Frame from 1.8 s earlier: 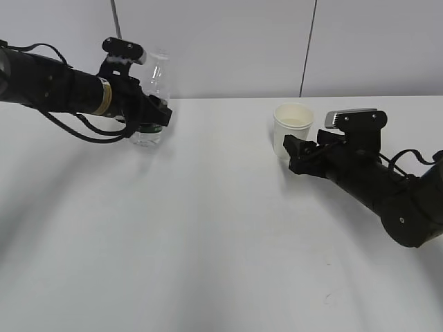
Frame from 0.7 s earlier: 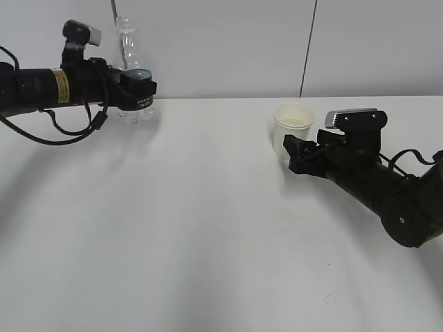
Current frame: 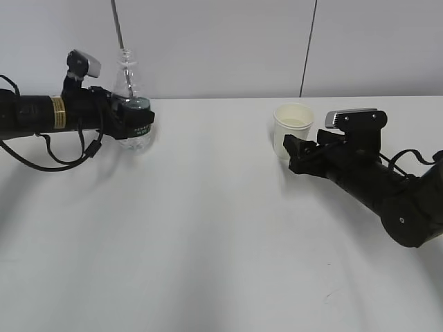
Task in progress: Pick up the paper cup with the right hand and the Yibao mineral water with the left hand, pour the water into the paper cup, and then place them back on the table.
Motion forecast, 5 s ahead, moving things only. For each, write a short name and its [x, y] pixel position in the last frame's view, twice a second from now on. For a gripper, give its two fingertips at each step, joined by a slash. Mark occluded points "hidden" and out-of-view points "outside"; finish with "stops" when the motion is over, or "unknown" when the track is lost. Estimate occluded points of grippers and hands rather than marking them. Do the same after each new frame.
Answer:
robot's left gripper: [143, 107]/[152, 115] [143, 113]/[151, 119] [144, 114]/[153, 120] [143, 114]/[155, 123] [141, 111]/[156, 122] [137, 87]/[153, 99] [133, 62]/[150, 74] [123, 36]/[141, 46] [93, 12]/[116, 13] outside outside
robot's right gripper: [289, 142]/[318, 138] [289, 142]/[318, 138] [289, 142]/[318, 138] [289, 142]/[318, 138] [288, 142]/[317, 138] [289, 151]/[318, 147] [302, 143]/[333, 138] [315, 106]/[350, 100] [325, 86]/[362, 80] [349, 39]/[391, 33] [374, 27]/[420, 27]

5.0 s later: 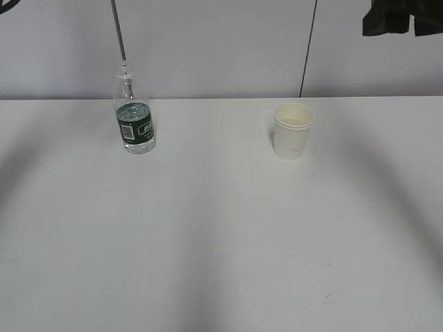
robot's right gripper: [371, 26]/[416, 26] [416, 56]/outside outside outside outside outside stops

